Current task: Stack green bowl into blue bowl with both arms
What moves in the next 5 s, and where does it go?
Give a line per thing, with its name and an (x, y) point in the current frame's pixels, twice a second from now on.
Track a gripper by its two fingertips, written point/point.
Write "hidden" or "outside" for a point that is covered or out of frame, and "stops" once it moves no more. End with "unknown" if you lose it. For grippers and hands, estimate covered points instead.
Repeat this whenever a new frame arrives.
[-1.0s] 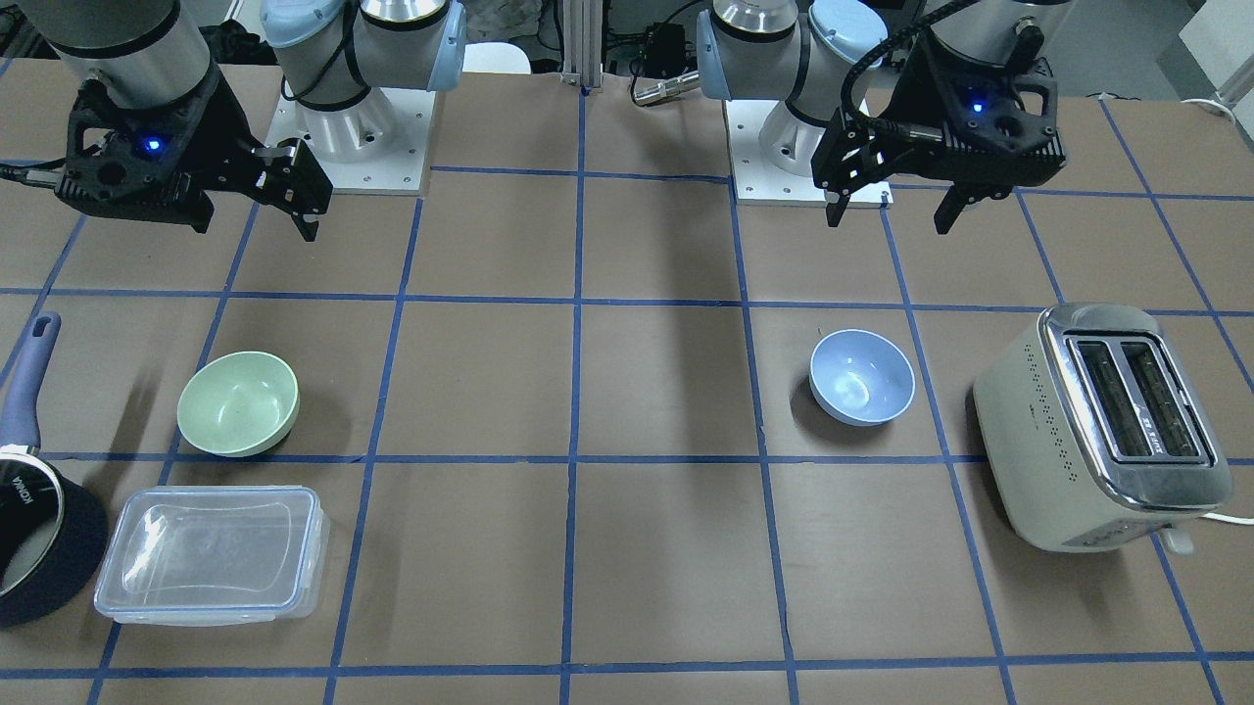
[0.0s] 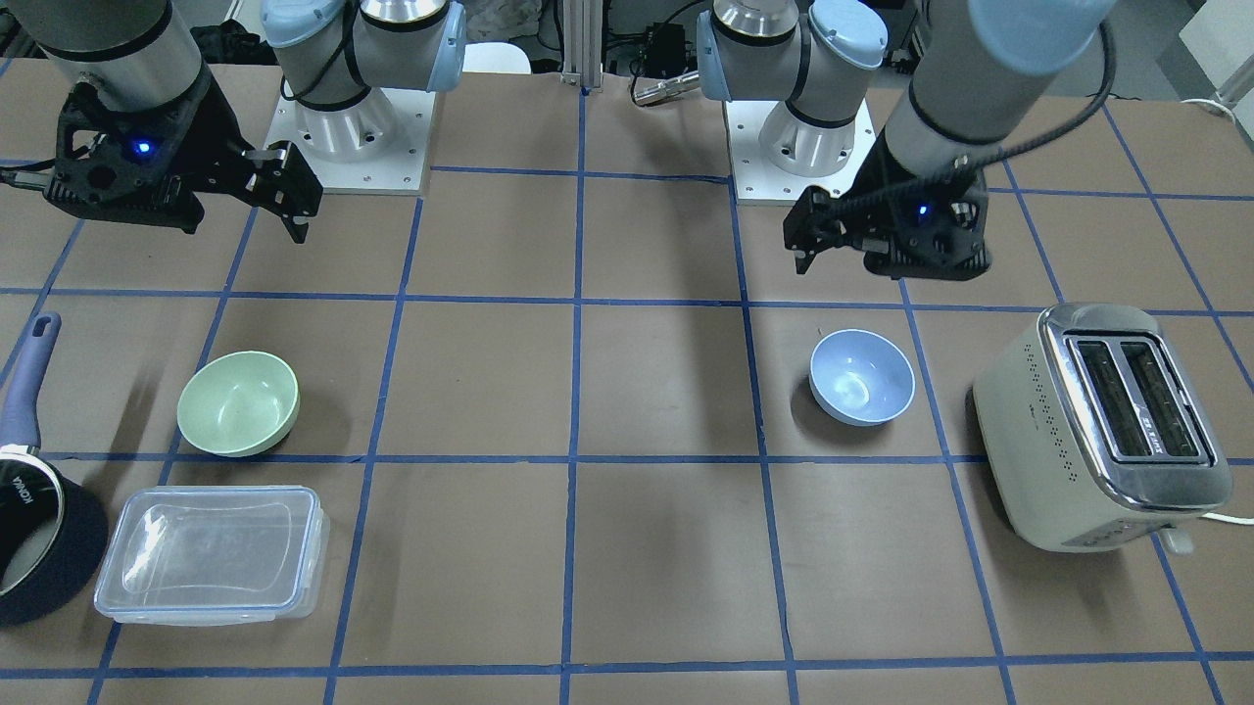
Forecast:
green bowl: (237, 403) (237, 403) (237, 403) (237, 403) (236, 404) (230, 405) (228, 405) (241, 401) (325, 401) (435, 403) (534, 408)
blue bowl: (862, 378) (862, 378) (862, 378) (859, 380) (831, 384) (714, 392) (611, 407) (565, 446) (554, 456) stops
robot's left gripper: (885, 277)/(800, 272) (830, 344)/(762, 342) (828, 354)/(769, 353) (809, 365)/(791, 365) (793, 377)/(790, 377) (663, 374)/(659, 374) (556, 403)/(552, 403) (525, 424)/(520, 424) (581, 422)/(509, 425) (776, 371)/(684, 364) (904, 267)/(807, 258)
robot's right gripper: (296, 237)/(196, 228) (174, 281)/(75, 272) (146, 358)/(64, 347) (192, 408)/(124, 400) (223, 419)/(170, 413) (212, 412)/(204, 412) (196, 404)/(191, 404) (211, 402)/(207, 402) (234, 400)/(230, 400) (355, 413)/(350, 413) (492, 411)/(487, 411)

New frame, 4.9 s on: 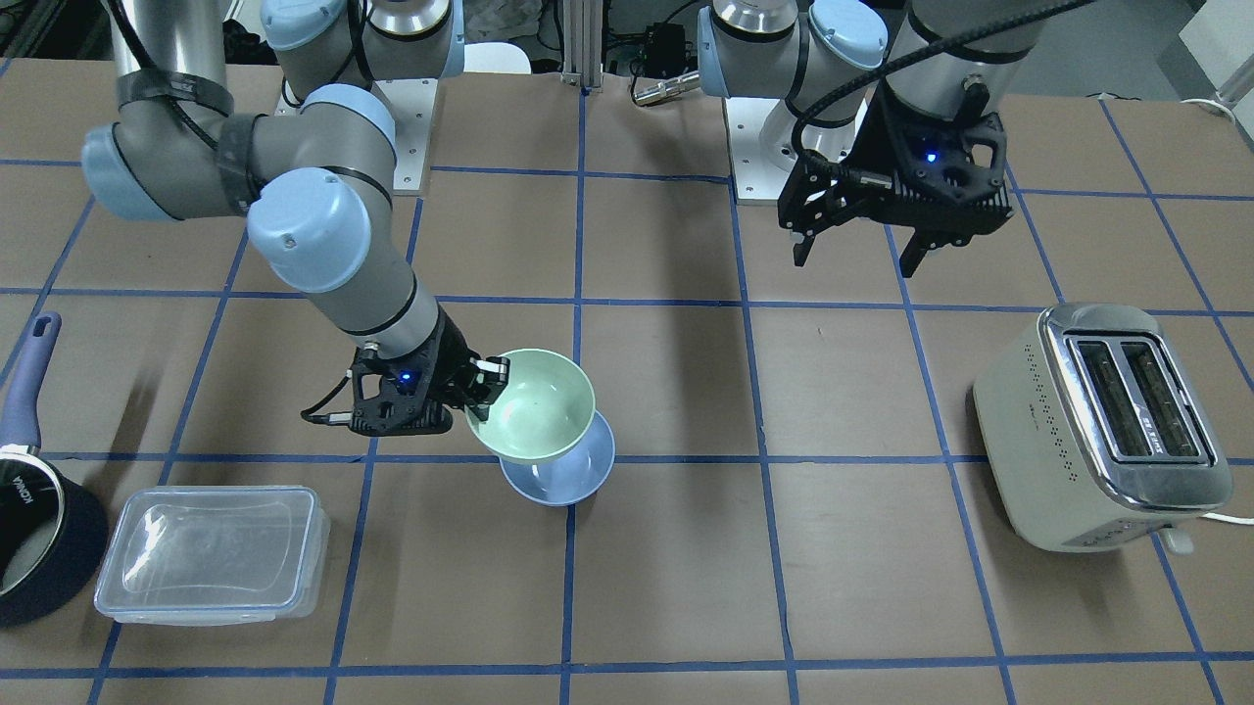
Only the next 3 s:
green bowl: (533, 405) (546, 428) (556, 445) stops
robot's left gripper: (898, 273)/(801, 264) (918, 290)/(820, 282) (934, 270)/(837, 263) (946, 258)/(848, 252) stops
robot's right gripper: (481, 411)/(477, 411) (517, 424)/(512, 425) (528, 433)/(492, 435) (441, 419)/(359, 412) (340, 316)/(249, 297) (331, 270)/(238, 250) (332, 264)/(239, 245)

